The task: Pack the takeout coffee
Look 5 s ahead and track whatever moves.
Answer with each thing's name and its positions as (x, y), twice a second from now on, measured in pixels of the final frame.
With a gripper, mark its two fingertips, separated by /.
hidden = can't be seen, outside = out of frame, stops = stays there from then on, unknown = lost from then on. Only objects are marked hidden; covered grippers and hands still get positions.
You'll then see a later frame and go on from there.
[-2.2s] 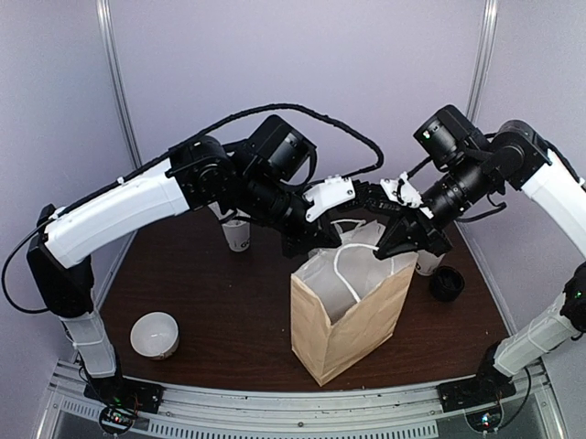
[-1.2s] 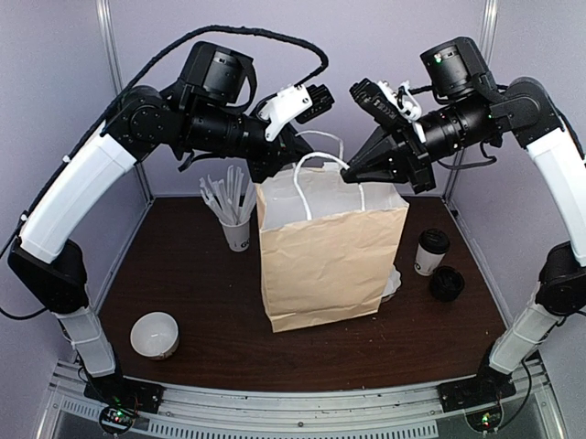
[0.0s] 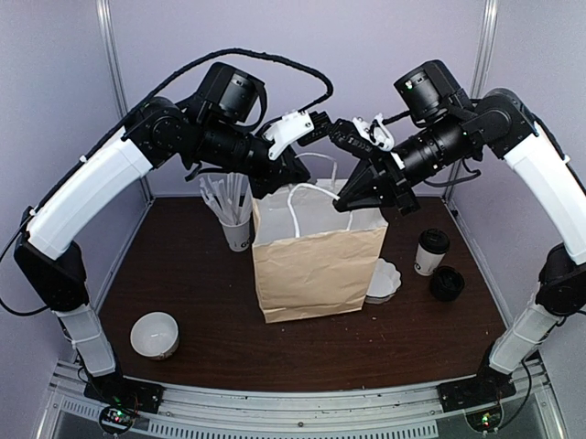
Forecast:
brown paper bag with white handles: (317, 251) (312, 270) (310, 272) (308, 274) (310, 272) (311, 272) (311, 272) (309, 276) (310, 287) (312, 298) (314, 298)
robot's left gripper: (307, 177)/(307, 177) (301, 171)/(310, 192) (284, 175)/(297, 214) (288, 174)/(299, 211) (289, 176)/(301, 212) (251, 155)/(264, 185) (292, 183)/(298, 209) (305, 193)/(307, 213) (308, 207)/(309, 222) (306, 218)/(307, 232) (309, 232)/(310, 241)
robot's right gripper: (336, 207)/(336, 207) (339, 216)/(332, 195) (378, 207)/(367, 171) (344, 233)/(340, 207) (322, 234)/(325, 216) (332, 230)/(332, 204) (310, 250)/(309, 232) (307, 259)/(307, 259) (321, 273)/(321, 273) stops

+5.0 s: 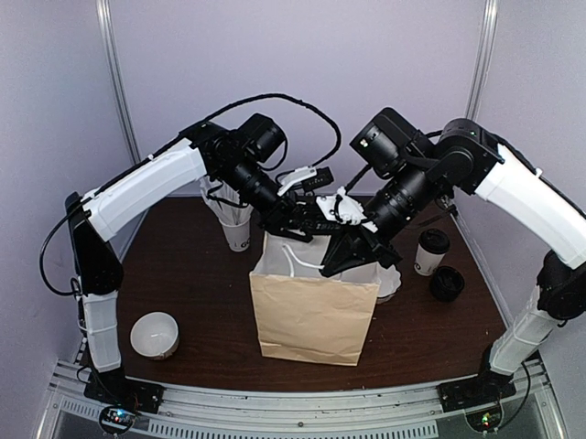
brown paper bag with white handles: (314, 298) (310, 293) (283, 263) (285, 294) (298, 330) (304, 340) (298, 316) (297, 294) (309, 297) (311, 302) (310, 302)
brown cardboard cup carrier: hidden hidden (276, 278) (273, 305) (284, 321) (290, 329) (286, 321) (285, 315) hidden hidden hidden
robot's left gripper: (309, 232)/(310, 241) (307, 234)/(307, 235) (276, 223)/(276, 223) (276, 264)/(276, 264) (279, 304)/(280, 305) (279, 313)/(279, 313) (274, 265)/(274, 266) (282, 251)/(282, 251) (286, 241)/(286, 241) (290, 249)/(291, 249) (291, 250)/(291, 250)
robot's right gripper: (323, 274)/(323, 273) (332, 283)/(322, 263) (392, 226)/(384, 196) (386, 230)/(381, 203) (385, 242)/(382, 217) (403, 227)/(409, 206) (423, 234)/(436, 221) (431, 236)/(444, 224) (431, 242)/(444, 230) stops

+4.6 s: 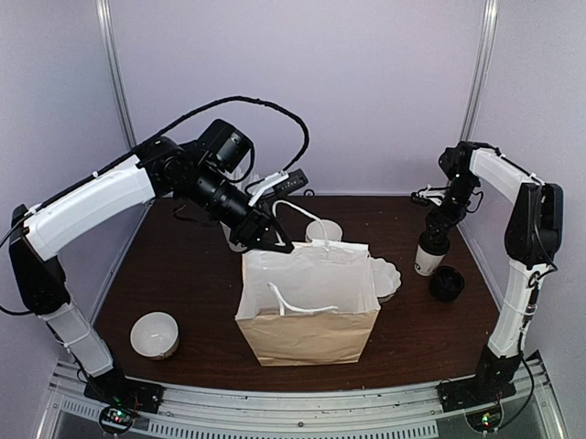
brown paper bag with white handles: (309, 303) (311, 302) (313, 302) (312, 302) (312, 302) (312, 303) (313, 304) (313, 303) (297, 297) (278, 278) (274, 263)
brown cardboard cup carrier: hidden hidden (305, 331) (305, 332) (305, 331) (305, 333) (305, 334) (305, 335) hidden hidden (268, 282)
white coffee cup with black lid: (430, 252) (430, 252) (430, 252) (430, 252) (430, 252) (430, 252) (431, 252) (426, 235) (404, 191) (367, 188) (331, 214)
robot's left gripper: (291, 249)/(291, 249) (291, 250)/(291, 250) (291, 250)/(291, 250) (291, 249)/(291, 249) (291, 250)/(291, 250) (292, 250)/(292, 251) (292, 251)/(292, 251) (293, 252)/(293, 252) (283, 248)/(283, 248) (255, 226)/(255, 226) (252, 224)/(253, 224)
robot's right gripper: (430, 243)/(442, 232) (430, 241)/(443, 230) (431, 244)/(444, 231) (430, 245)/(444, 231) (430, 241)/(443, 228) (431, 244)/(444, 230) (432, 246)/(444, 233) (434, 235)/(445, 222) (422, 196)/(429, 173) (399, 185)/(397, 155) (352, 231)/(347, 195)

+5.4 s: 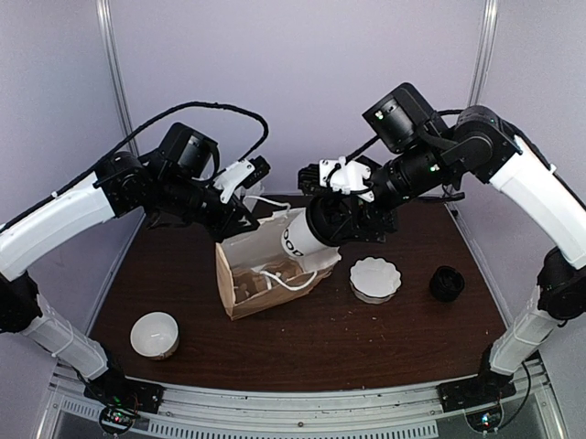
brown paper bag with white handles: (274, 263) (287, 282) (285, 282) (296, 293) (302, 305) (306, 314) (304, 314) (302, 309) (301, 302) (301, 307) (304, 308)
brown cardboard cup carrier: (268, 283) (281, 308) (282, 305) (285, 305) (290, 306) (294, 308) (293, 310) (293, 309) hidden hidden hidden
white coffee cup with black lid: (317, 228) (305, 256) (304, 275) (316, 291) hidden hidden hidden hidden hidden hidden hidden
robot's left gripper: (256, 224)/(257, 226) (263, 231)/(263, 231) (265, 232)/(274, 243) (237, 184)/(252, 203) (244, 228)/(263, 245) (253, 251)/(270, 266) (266, 264)/(280, 276) (269, 269)/(281, 280) (257, 260)/(271, 270) (238, 236)/(253, 247) (235, 218)/(248, 231)
robot's right gripper: (334, 238)/(332, 200) (320, 268)/(313, 228) (323, 285)/(313, 247) (334, 299)/(319, 265) (336, 303)/(317, 270) (343, 319)/(322, 288) (331, 315)/(312, 286) (326, 313)/(308, 284) (319, 308)/(306, 279) (328, 330)/(316, 303) (328, 332)/(317, 306)

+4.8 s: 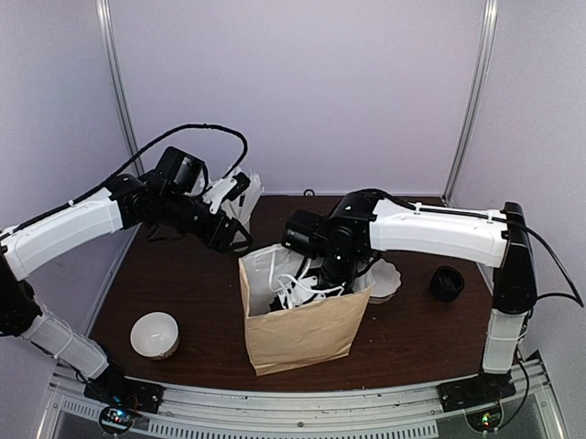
brown paper bag with white handles: (303, 308) (304, 308) (303, 306) (302, 306) (302, 306) (302, 306) (306, 306) (316, 309) (321, 310) (320, 309) (321, 301)
robot's left gripper: (236, 230)/(251, 242) (233, 211)/(242, 228) (259, 244)/(261, 264) (267, 246)/(269, 263) (266, 247)/(269, 261) (265, 245)/(267, 260) (265, 247)/(267, 261) (268, 253)/(269, 258) (270, 255)/(270, 255) (271, 252)/(271, 252) (275, 241)/(277, 251)
robot's right gripper: (330, 331)/(318, 305) (327, 332)/(317, 306) (327, 332)/(317, 304) (327, 333)/(316, 304) (327, 334)/(316, 305) (325, 331)/(314, 301) (325, 334)/(312, 295) (319, 322)/(304, 279) (323, 311)/(304, 265) (336, 293)/(314, 241) (374, 254)/(357, 200)

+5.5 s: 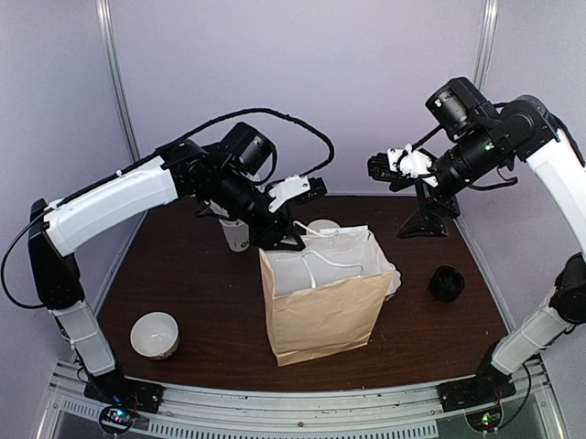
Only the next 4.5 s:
brown paper bag with white handles: (323, 293) (291, 278) (271, 273) (267, 292) (267, 328) (267, 331) (265, 296) (263, 271) stops
brown cardboard cup carrier: hidden hidden (263, 290) (263, 302) (261, 316) (261, 317) (261, 304) hidden hidden hidden
white coffee cup with black lid: hidden hidden (291, 285) (293, 301) (292, 316) (292, 318) (290, 302) hidden hidden hidden
robot's left gripper: (299, 235)/(303, 249) (291, 242)/(291, 242) (255, 238)/(255, 239) (254, 252)/(255, 261) (253, 284)/(254, 305) (255, 287)/(256, 312) (251, 241)/(259, 269) (243, 204)/(257, 234) (210, 164)/(230, 194) (175, 153)/(190, 157)
robot's right gripper: (399, 235)/(393, 190) (411, 236)/(408, 193) (404, 235)/(407, 196) (398, 237)/(401, 200) (391, 241)/(394, 207) (391, 242)/(394, 207) (394, 250)/(397, 216) (397, 247)/(400, 213) (410, 222)/(421, 191) (435, 225)/(456, 211)

